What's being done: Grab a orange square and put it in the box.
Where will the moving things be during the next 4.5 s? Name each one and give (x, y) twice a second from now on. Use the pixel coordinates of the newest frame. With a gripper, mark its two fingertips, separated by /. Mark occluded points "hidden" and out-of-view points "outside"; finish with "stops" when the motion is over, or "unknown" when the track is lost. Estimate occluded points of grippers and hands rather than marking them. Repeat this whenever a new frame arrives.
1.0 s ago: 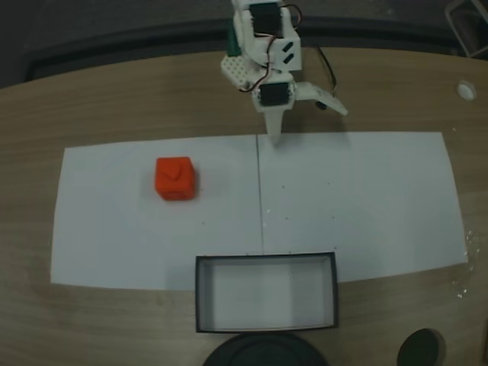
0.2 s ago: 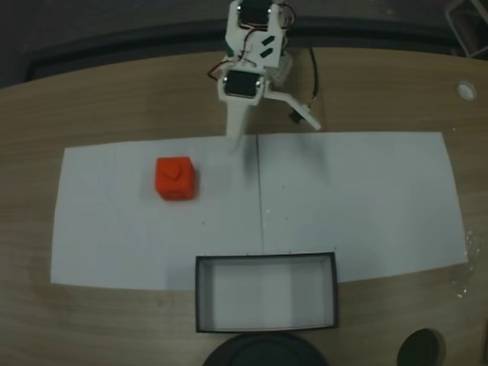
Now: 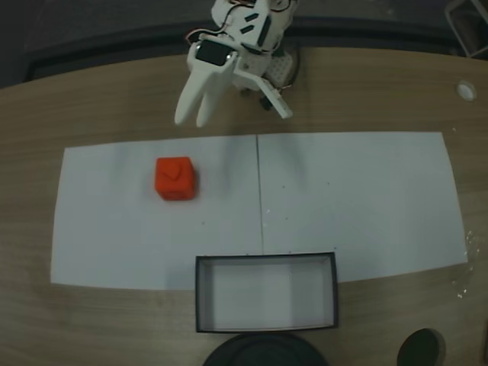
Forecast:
orange cube: (175, 178) (175, 178) (189, 181) (225, 187) (330, 192) (282, 271) (281, 282) (275, 283) stops
gripper: (187, 129)/(199, 135) (182, 158)/(203, 137) (166, 185)/(187, 160) (187, 204)/(195, 190) (384, 191)/(370, 182) (288, 292)/(284, 275) (284, 286)/(278, 249) (320, 33)/(320, 33) (276, 1)/(276, 2) (275, 37)/(275, 37)

